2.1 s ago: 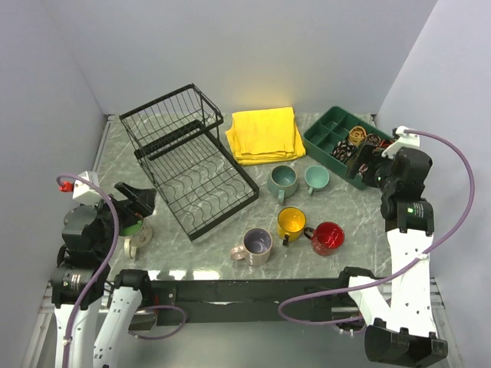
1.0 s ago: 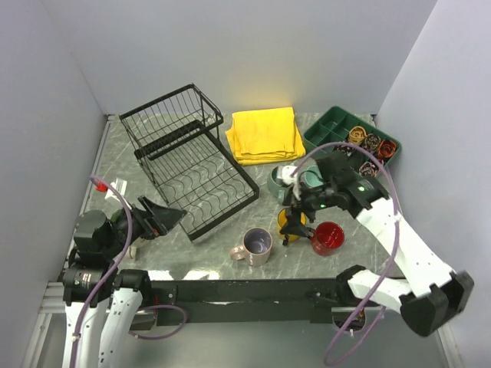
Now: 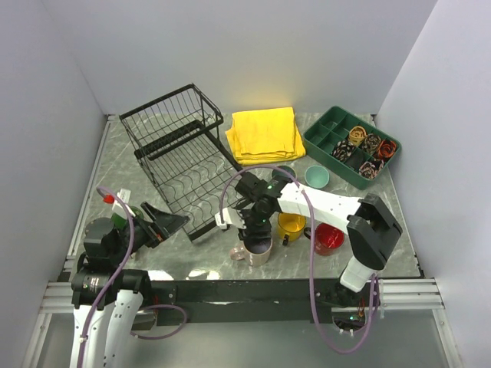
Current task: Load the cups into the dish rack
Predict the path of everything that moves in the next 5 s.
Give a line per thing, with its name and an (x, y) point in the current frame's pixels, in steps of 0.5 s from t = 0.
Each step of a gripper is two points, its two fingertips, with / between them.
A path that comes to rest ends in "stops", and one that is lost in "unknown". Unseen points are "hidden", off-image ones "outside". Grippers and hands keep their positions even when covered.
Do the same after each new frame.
pink mug: (255, 247) (254, 237) (259, 185) (245, 168) (221, 177) (206, 184) (209, 193) (209, 195) (205, 195) (194, 183) (200, 180)
robot's left gripper: (176, 225)/(187, 217) (178, 223)/(185, 213) (189, 211)/(187, 202) (195, 204)/(192, 198) (206, 209)/(205, 203) (213, 212)/(212, 210) (214, 216)/(214, 214) (212, 219)/(213, 218) (208, 216)/(209, 216) (197, 202)/(201, 201) (200, 197)/(204, 196)
robot's right gripper: (256, 243)/(252, 232) (253, 234)/(252, 231) (268, 166)/(269, 161) (253, 157)/(254, 154) (225, 172)/(225, 170) (208, 179)/(208, 177) (210, 190)/(210, 189) (211, 194)/(212, 193) (232, 196)/(242, 190) (279, 186)/(292, 155) (297, 198)/(313, 170)

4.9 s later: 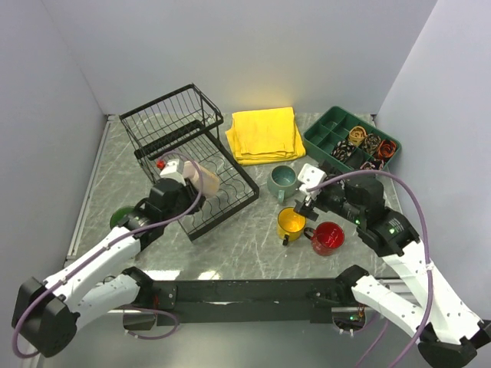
pink mug: (201, 180) (196, 176) (183, 179) (176, 180) (173, 176) (173, 176) (173, 176) (173, 176) (169, 172) (164, 167) (166, 166)
robot's left gripper: (199, 198)/(204, 197) (193, 194)/(198, 193) (180, 200)/(185, 199) (174, 200)/(186, 196) (170, 193)/(191, 187) (192, 202)/(212, 206) (202, 197)/(205, 198) (194, 206)/(196, 206) (184, 199)/(187, 199) (180, 195)/(184, 195) (179, 192)/(184, 193)
robot's right gripper: (296, 199)/(312, 170) (305, 200)/(325, 175) (307, 201)/(328, 177) (307, 202)/(329, 179) (309, 204)/(331, 182) (308, 211)/(329, 189) (309, 211)/(330, 189) (310, 210)/(333, 189) (312, 209)/(335, 189) stops

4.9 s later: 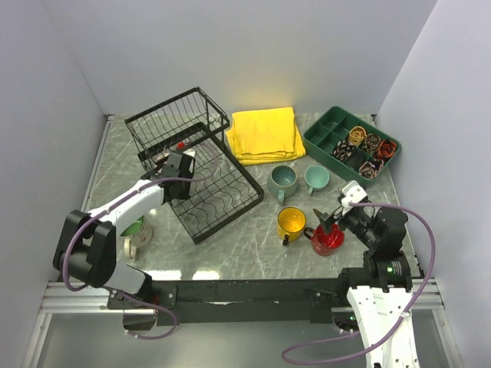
black wire dish rack: (194, 166) (195, 166) (195, 166) (195, 166) (195, 166) (195, 166) (195, 166) (195, 168) (192, 183) stops
robot's left gripper: (179, 192)/(184, 193) (179, 189)/(193, 193) (180, 190)/(201, 200) (186, 190)/(207, 202) (190, 181)/(202, 190) (188, 177)/(191, 180) (176, 170)/(186, 177) (190, 166)/(211, 179) (195, 192)/(217, 204) (202, 184)/(224, 198) (195, 189)/(217, 200)
robot's right gripper: (314, 208)/(337, 189) (315, 208)/(339, 189) (315, 208)/(339, 189) (315, 207)/(339, 189) (316, 207)/(340, 188) (316, 207)/(340, 188) (316, 206)/(341, 188) (317, 206)/(341, 188) (318, 207)/(342, 189) (318, 214)/(339, 192) (316, 225)/(331, 200)

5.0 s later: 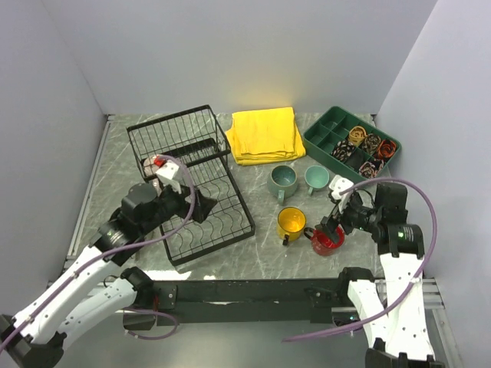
yellow mug: (291, 225) (291, 225) (291, 225) (291, 225) (291, 225) (292, 215) (296, 187) (277, 180) (258, 178) (252, 178) (252, 177)
robot's left gripper: (194, 190)/(216, 200) (191, 199)/(210, 205) (189, 210)/(204, 213) (186, 214)/(198, 215) (189, 214)/(199, 214) (196, 214)/(204, 213) (214, 213)/(214, 209) (240, 200)/(236, 195) (248, 203)/(243, 200) (253, 200)/(249, 198) (255, 202)/(253, 200)
robot's right gripper: (315, 226)/(330, 201) (306, 239)/(311, 212) (298, 233)/(300, 207) (289, 215)/(290, 198) (289, 216)/(289, 207) (287, 214)/(287, 214) (295, 175)/(296, 173) (290, 150)/(291, 148) (261, 156)/(262, 154) stops

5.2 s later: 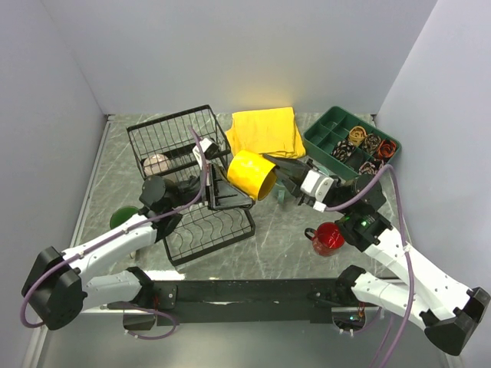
yellow mug: (252, 176) (216, 176) (192, 191) (174, 199) (172, 195) stops
robot's left gripper: (254, 201)/(253, 201) (224, 199)/(224, 199) (190, 213)/(193, 211) (178, 218)/(181, 216) (171, 216)/(180, 210) (170, 217)/(186, 208) (169, 219)/(192, 208) (175, 217)/(197, 211) (180, 212)/(200, 213) stops
robot's right gripper: (261, 158)/(262, 156) (266, 187)/(281, 157) (288, 193)/(308, 166) (295, 191)/(318, 167) (298, 191)/(321, 168) (299, 193)/(322, 170) (297, 210)/(316, 183) (312, 230)/(325, 207) (326, 237)/(334, 218) (327, 232)/(331, 215) (326, 236)/(327, 227)

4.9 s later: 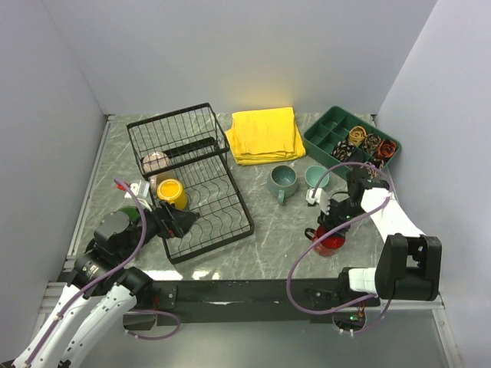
red mug: (327, 238) (334, 225) (331, 199) (307, 195) (291, 198) (280, 203) (275, 204) (248, 204) (207, 210) (187, 216) (179, 219)
robot's left gripper: (180, 211)/(199, 213) (194, 217)/(208, 219) (229, 214)/(230, 211) (264, 226)/(264, 226) (278, 228)/(281, 227) (278, 229)/(280, 228) (277, 231)/(277, 231) (249, 225)/(251, 225) (209, 229)/(212, 228) (193, 235)/(196, 234) (188, 233)/(191, 232)
robot's right gripper: (326, 236)/(328, 224) (328, 226)/(329, 224) (341, 175)/(342, 172) (307, 184)/(308, 182) (289, 192)/(290, 191) (278, 197)/(279, 196) (279, 205)/(280, 204) (281, 211)/(291, 207) (286, 210)/(294, 198) (289, 209)/(298, 196) (291, 209)/(302, 195)

